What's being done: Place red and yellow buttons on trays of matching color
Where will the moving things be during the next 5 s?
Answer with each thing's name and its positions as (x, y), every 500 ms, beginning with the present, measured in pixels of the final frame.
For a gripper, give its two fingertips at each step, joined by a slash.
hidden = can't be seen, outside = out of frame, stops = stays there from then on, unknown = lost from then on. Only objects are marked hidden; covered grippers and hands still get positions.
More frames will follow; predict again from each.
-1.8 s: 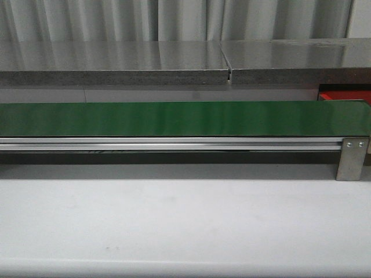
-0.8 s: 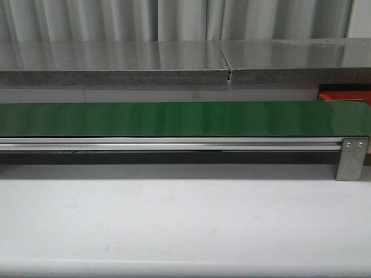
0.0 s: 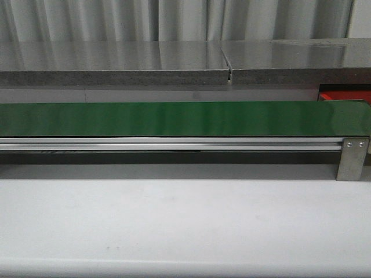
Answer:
red push button: hidden hidden hidden hidden hidden hidden hidden (1, 101) (5, 99) (12, 97) (24, 97)

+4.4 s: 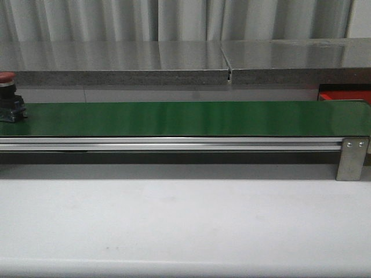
red push button: (10, 97) (22, 97) (34, 97) (45, 97) (55, 97) (67, 97) (78, 97) (90, 97) (103, 97) (116, 97) (129, 97)

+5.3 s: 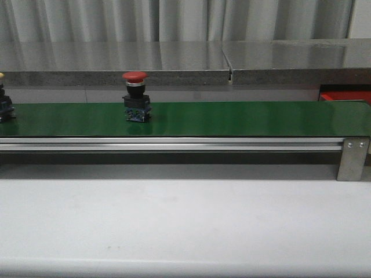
red push button: (136, 97) (147, 97) (158, 96) (169, 96) (180, 96) (192, 96) (205, 96) (218, 96) (225, 96) hidden hidden
yellow push button: (1, 98) (8, 97) (18, 97) (28, 97) (38, 97) (49, 97) (61, 97) (74, 97) (86, 97) (98, 97) (110, 97)
robot's right gripper: outside outside outside outside (307, 20)/(328, 19) (250, 68)/(262, 61) (242, 78)/(252, 69) (221, 83)/(230, 74) (218, 87)/(226, 81) (258, 40)/(267, 35) outside

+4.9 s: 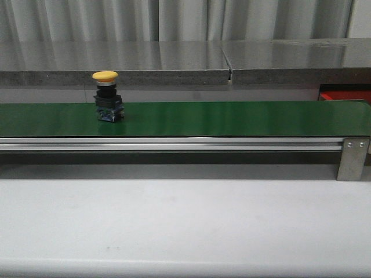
yellow push button: (108, 97) (120, 97) (132, 97) (143, 96) (155, 96) (167, 96) (177, 96) (189, 96) (202, 96) (214, 96) (226, 96)
robot's right gripper: outside outside outside outside outside outside outside (282, 28)/(291, 22) (240, 58)/(250, 49) (224, 85)/(234, 76) (217, 88)/(229, 81)

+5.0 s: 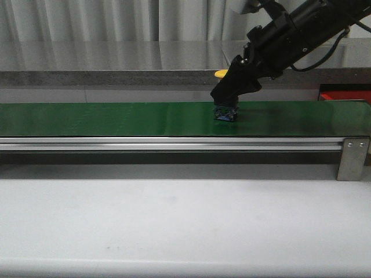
yellow push button: (226, 96) (281, 75) (335, 54) hidden hidden hidden hidden hidden hidden hidden hidden
robot's right gripper: (217, 88)/(229, 81) (222, 82)/(232, 79) (272, 33)/(287, 29) outside outside outside outside outside outside outside outside

